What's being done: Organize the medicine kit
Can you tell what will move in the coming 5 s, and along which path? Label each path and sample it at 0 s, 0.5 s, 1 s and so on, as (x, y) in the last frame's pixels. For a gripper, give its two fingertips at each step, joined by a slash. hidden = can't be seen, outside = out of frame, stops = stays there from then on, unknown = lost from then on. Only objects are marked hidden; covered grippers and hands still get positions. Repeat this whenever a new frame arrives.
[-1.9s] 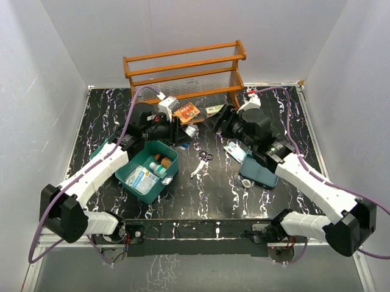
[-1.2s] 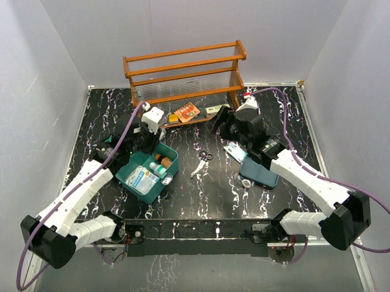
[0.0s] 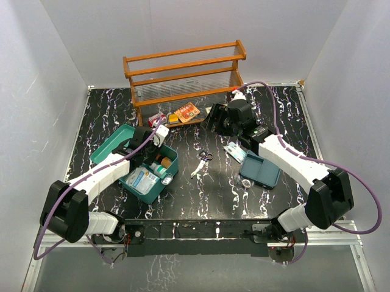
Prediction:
robot's left gripper: (147, 153)/(152, 156) (144, 152)/(151, 157) (150, 148)/(154, 150) (152, 149)/(154, 150) (152, 152)/(154, 153) (152, 152)/(155, 153) (146, 129)/(157, 131) (143, 118)/(166, 119) (154, 122)/(175, 125) (163, 123)/(182, 127) (166, 122)/(185, 126)
robot's right gripper: (202, 123)/(217, 127) (201, 124)/(215, 127) (201, 125)/(215, 128) (201, 124)/(215, 128) (202, 124)/(215, 127) (203, 123)/(217, 127) (218, 124)/(234, 129) (235, 144)/(250, 150) (233, 155)/(245, 157) (228, 148)/(241, 148) (223, 153)/(237, 154)

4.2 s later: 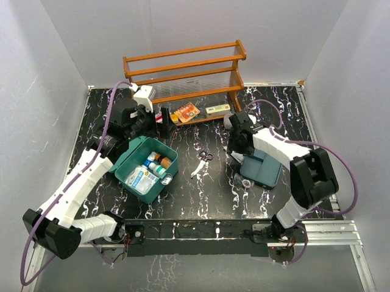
light blue flat packet: (235, 151) (234, 154) (230, 157) (221, 161) (222, 161) (223, 159) (227, 153) (249, 155) (252, 164) (251, 168) (252, 168)
robot's left gripper: (156, 122)/(177, 126) (163, 123)/(183, 127) (166, 121)/(185, 125) stops
robot's right gripper: (232, 152)/(244, 154) (228, 149)/(242, 149) (222, 154)/(234, 156) (216, 150)/(227, 154) (220, 161)/(230, 161) (224, 161)/(227, 161) (224, 154)/(226, 155) (251, 148)/(252, 149) (253, 163)/(255, 164) (251, 169)/(257, 174) (254, 160)/(259, 163)

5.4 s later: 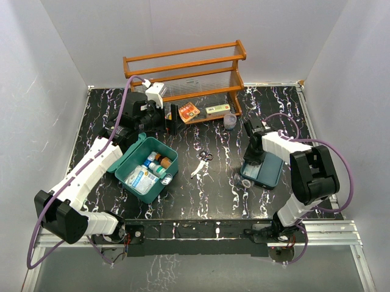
light blue flat packet: (252, 169) (245, 163) stops
tape roll in clear bag: (244, 182) (244, 182) (244, 182) (244, 182) (244, 182) (244, 182) (244, 182) (244, 181) (245, 171) (245, 150) (245, 137)
dark teal divided tray: (263, 165) (256, 158) (253, 155) stops
robot's right gripper: (249, 162)/(253, 164) (238, 156)/(244, 157) (237, 152)/(246, 154) (213, 153)/(222, 153) (245, 173)/(250, 174) (251, 180)/(256, 182) (249, 182)/(254, 185) (249, 185)/(251, 186) (247, 170)/(249, 171) (251, 142)/(253, 143) (246, 141)/(248, 143)

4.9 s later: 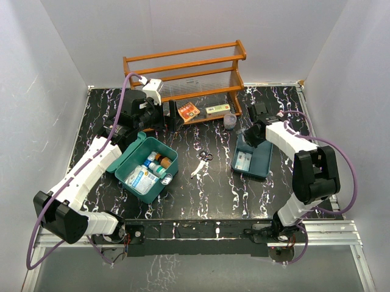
robot's left gripper: (164, 117)/(184, 120) (163, 117)/(183, 120) (163, 117)/(183, 121) (163, 117)/(183, 121) (163, 117)/(183, 121) (163, 117)/(183, 121) (162, 116)/(182, 120) (151, 112)/(173, 114) (140, 110)/(164, 109) stops
robot's right gripper: (248, 141)/(249, 143) (248, 142)/(249, 146) (250, 134)/(254, 139) (249, 137)/(251, 139) (246, 135)/(251, 138) (242, 130)/(248, 133) (205, 152)/(216, 153) (200, 157)/(209, 158) (204, 158)/(211, 158) (204, 153)/(212, 154) (205, 150)/(210, 150)

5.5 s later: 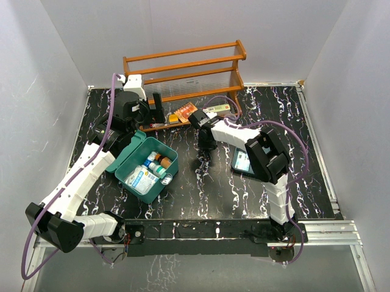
small black-handled scissors: (205, 158) (206, 155) (236, 146) (262, 149) (264, 155) (261, 158) stops
robot's left gripper: (139, 110)/(163, 109) (139, 110)/(163, 109) (140, 110)/(164, 109) (142, 111)/(166, 110) (142, 111)/(166, 110) (142, 111)/(166, 110) (142, 111)/(166, 110) (142, 112)/(166, 111) (142, 112)/(166, 111) (142, 112)/(166, 111) (127, 143)/(150, 140)
robot's right gripper: (205, 149)/(210, 149) (209, 142)/(214, 142) (237, 135)/(242, 136) (268, 142)/(274, 143) (263, 147)/(269, 147) (259, 152)/(265, 152) (256, 150)/(264, 151) (251, 154)/(255, 155) (252, 154)/(254, 155) stops

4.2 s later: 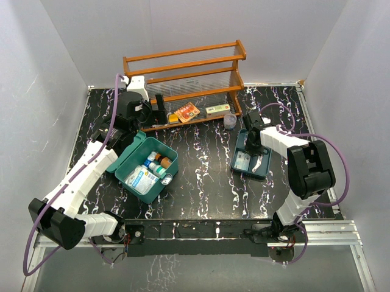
blue and white bottle: (150, 160) (150, 160) (150, 160) (151, 160) (152, 160) (155, 161) (158, 161) (166, 160) (174, 157) stops
teal medicine box with hinged lid: (138, 164) (138, 164) (138, 164) (139, 165) (141, 165) (145, 167) (148, 168) (158, 166) (165, 164) stops
light blue flat packet: (243, 161) (243, 159) (242, 159) (242, 160) (241, 161) (241, 160) (242, 160) (243, 158) (244, 155) (241, 148) (238, 144)
tape roll in clear bag: (247, 142) (248, 141) (249, 140) (248, 141) (248, 141) (249, 140) (249, 139) (250, 138) (250, 134) (246, 126) (244, 122)
small black-handled scissors: (260, 160) (260, 159) (259, 158) (259, 160) (259, 160) (259, 160) (259, 160) (260, 159) (262, 156) (260, 149) (258, 145)
dark teal divided tray: (252, 155) (253, 153) (253, 153) (252, 154) (252, 155) (252, 154) (252, 153) (253, 152) (254, 147) (252, 139) (249, 136)
brown medicine bottle: (164, 161) (164, 161) (164, 161) (165, 161) (167, 160) (171, 159) (173, 158) (182, 155) (189, 153) stops
white bottle with green label: (158, 169) (158, 169) (158, 169) (159, 170) (162, 170) (168, 168) (171, 168) (182, 164) (189, 161) stops
white and blue gauze pack: (142, 180) (142, 180) (143, 180) (144, 181) (148, 181) (156, 181) (162, 181) (175, 178) (182, 175) stops
robot's left gripper: (142, 112)/(166, 111) (142, 113)/(166, 112) (123, 147)/(147, 144) (119, 162)/(141, 157) (131, 162)/(147, 158) (129, 156)/(148, 150) (135, 162)/(149, 158) (150, 164)/(159, 160) (162, 158)/(169, 154) (159, 153)/(168, 149) (156, 150)/(161, 148)
robot's right gripper: (252, 154)/(254, 155) (253, 154)/(254, 154) (253, 153)/(255, 153) (252, 155)/(254, 155) (252, 155)/(254, 156) (252, 154)/(254, 154) (253, 154)/(254, 154) (254, 152)/(255, 152) (256, 150)/(257, 151) (254, 140)/(256, 141) (232, 137)/(234, 137)

